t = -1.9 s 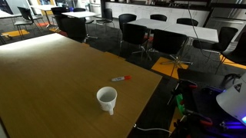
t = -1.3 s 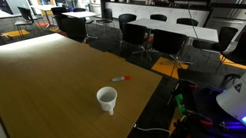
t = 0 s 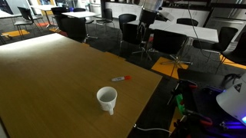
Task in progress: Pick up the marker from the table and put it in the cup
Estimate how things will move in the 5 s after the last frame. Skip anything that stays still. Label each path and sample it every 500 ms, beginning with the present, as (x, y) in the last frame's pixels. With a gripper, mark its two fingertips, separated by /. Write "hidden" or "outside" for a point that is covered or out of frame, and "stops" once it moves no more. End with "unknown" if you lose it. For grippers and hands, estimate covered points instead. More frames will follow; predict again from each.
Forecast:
gray marker with red cap: (121, 79) (121, 79) (121, 79) (121, 79) (121, 79) (121, 79) (121, 79) (121, 79) (120, 78) (119, 68) (117, 62)
gripper: (138, 39)/(141, 46) (138, 40)/(141, 47) (136, 45)/(141, 53) (129, 56)/(133, 65) (123, 65)/(127, 73) (122, 70)/(126, 78) (121, 74)/(124, 81) (121, 77)/(122, 79) (120, 77)/(121, 79) (118, 66)/(119, 68) (119, 59)/(119, 61)

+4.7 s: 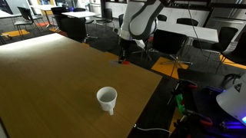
gray marker with red cap: (119, 62) (115, 62) (105, 66) (99, 69) (94, 70) (88, 68) (87, 68) (87, 67) (88, 68) (92, 71) (96, 75)
gripper: (120, 61)/(120, 63) (115, 60)/(115, 62) (104, 65)/(103, 67) (101, 67)/(100, 69) (95, 69)/(95, 71) (88, 67)/(89, 68) (88, 68)/(89, 69) (84, 69)/(86, 70) (90, 68)/(93, 69) (98, 70)/(102, 71) (95, 77)/(99, 78)

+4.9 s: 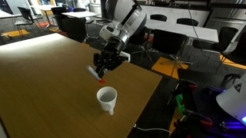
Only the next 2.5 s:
gray marker with red cap: (96, 74) (98, 80) (101, 86) (103, 92) (103, 95) (103, 97)
gripper: (95, 76)/(100, 77) (98, 82)/(102, 83) (102, 87)/(105, 88) (103, 93)/(107, 94) (98, 89)/(110, 93) (97, 75)/(114, 82)

